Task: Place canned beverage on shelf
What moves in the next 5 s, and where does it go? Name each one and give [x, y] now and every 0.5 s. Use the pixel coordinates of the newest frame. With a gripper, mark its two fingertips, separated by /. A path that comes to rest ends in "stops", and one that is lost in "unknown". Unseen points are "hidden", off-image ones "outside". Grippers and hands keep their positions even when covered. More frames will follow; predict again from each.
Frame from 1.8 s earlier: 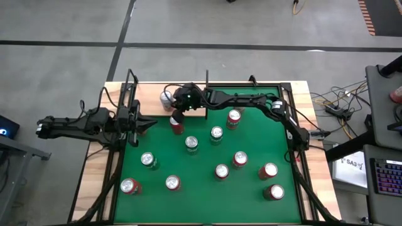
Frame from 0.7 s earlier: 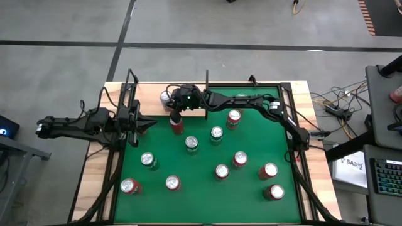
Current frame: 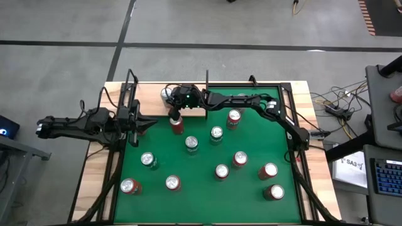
silver beverage can: [168, 97] [168, 94] [169, 93] [169, 92] [169, 89] stops
robot's left gripper: [158, 120]/[158, 120] [158, 120]/[158, 120] [158, 120]/[158, 120] [158, 120]/[158, 120] [158, 120]/[158, 120] [158, 120]/[158, 120] [159, 117]/[159, 117] [166, 116]/[166, 116] [168, 104]/[168, 104] [170, 103]/[170, 103] [171, 104]/[171, 104]
robot's right gripper: [166, 101]/[166, 101] [167, 97]/[167, 97] [168, 94]/[168, 94] [167, 96]/[167, 96] [170, 90]/[170, 90] [171, 89]/[171, 89] [177, 91]/[177, 91] [187, 84]/[187, 84] [189, 77]/[189, 77] [184, 86]/[184, 86] [189, 87]/[189, 87]

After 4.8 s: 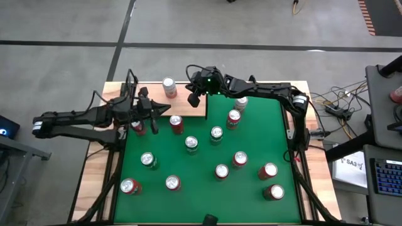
robot's left gripper: [171, 106]/[171, 106] [170, 103]/[170, 103] [172, 94]/[172, 94] [173, 94]/[173, 94] [170, 87]/[170, 87] [169, 81]/[169, 81] [170, 86]/[170, 86] stops
robot's right gripper: [186, 87]/[186, 87] [197, 86]/[197, 86] [210, 91]/[210, 91] [219, 94]/[219, 94] [223, 97]/[223, 97] [222, 97]/[222, 97] [221, 96]/[221, 96] stops

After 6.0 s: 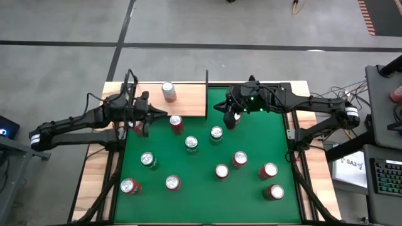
red beverage can: [233, 119] [233, 119] [233, 119] [233, 119] [233, 119] [233, 119] [233, 119] [233, 119] [232, 121] [233, 120] [232, 108]
robot's right gripper: [214, 108]/[214, 108] [225, 113]/[225, 113] [236, 121]/[236, 121] [230, 126]/[230, 126] [232, 122]/[232, 122] [230, 122]/[233, 120] [228, 123]/[236, 115] [229, 118]/[239, 110] [228, 123]/[237, 115] [229, 121]/[237, 115] [232, 110]/[241, 103]

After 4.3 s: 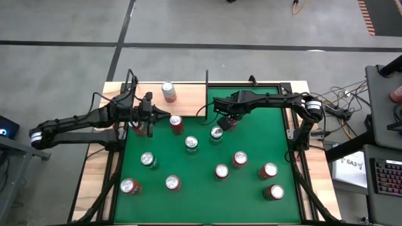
red beverage can: [232, 121] [232, 115] [222, 105] [202, 105] [200, 103] [198, 101] [197, 100] [197, 100] [189, 103] [177, 103] [173, 105]
robot's left gripper: [170, 114]/[170, 114] [171, 113]/[171, 113] [171, 109]/[171, 112] [177, 103]/[178, 116] [187, 102]/[188, 115] [189, 100]/[191, 115] [193, 95]/[197, 110] [198, 96]/[202, 109] [192, 95]/[196, 107] [173, 96]/[178, 106] [168, 99]/[173, 110]
robot's right gripper: [229, 122]/[237, 115] [232, 117]/[241, 110] [223, 106]/[230, 98] [203, 111]/[209, 101] [197, 110]/[203, 99] [198, 106]/[205, 96] [198, 104]/[205, 95] [197, 104]/[205, 96] [196, 102]/[207, 90] [198, 101]/[208, 87] [189, 106]/[197, 91]

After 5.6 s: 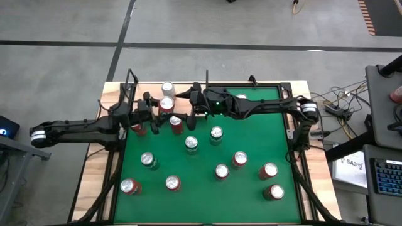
red beverage can: [166, 107] [166, 105] [168, 105] [176, 89] [182, 92] [187, 95] [188, 96] [187, 97] [187, 98] [186, 99] [185, 101]
robot's left gripper: [169, 101]/[172, 113] [170, 100]/[173, 112] [169, 99]/[173, 112] [164, 94]/[169, 107] [153, 88]/[161, 101] [154, 89]/[161, 101] stops
robot's right gripper: [171, 112]/[175, 96] [163, 112]/[166, 96] [164, 107]/[167, 95] [170, 91]/[175, 79] [178, 93]/[185, 83] [183, 95]/[190, 87] [182, 97]/[189, 90] stops

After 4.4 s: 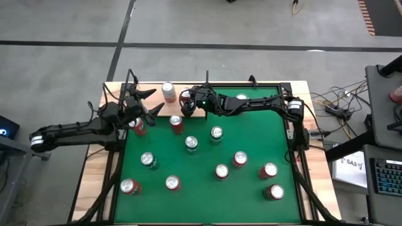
red beverage can: [187, 99] [186, 102] [183, 98] [179, 102] [174, 105] [174, 105] [175, 105] stops
robot's left gripper: [156, 90]/[164, 102] [156, 90]/[164, 102] [157, 90]/[164, 102] [165, 99]/[170, 114] [167, 97]/[172, 112] [172, 96]/[177, 109] [175, 95]/[179, 106] [180, 94]/[186, 105] stops
robot's right gripper: [181, 100]/[189, 92] [182, 101]/[190, 93] [176, 98]/[184, 89] [174, 101]/[180, 91] [170, 108]/[174, 95] [171, 108]/[175, 95] [175, 105]/[178, 93] stops

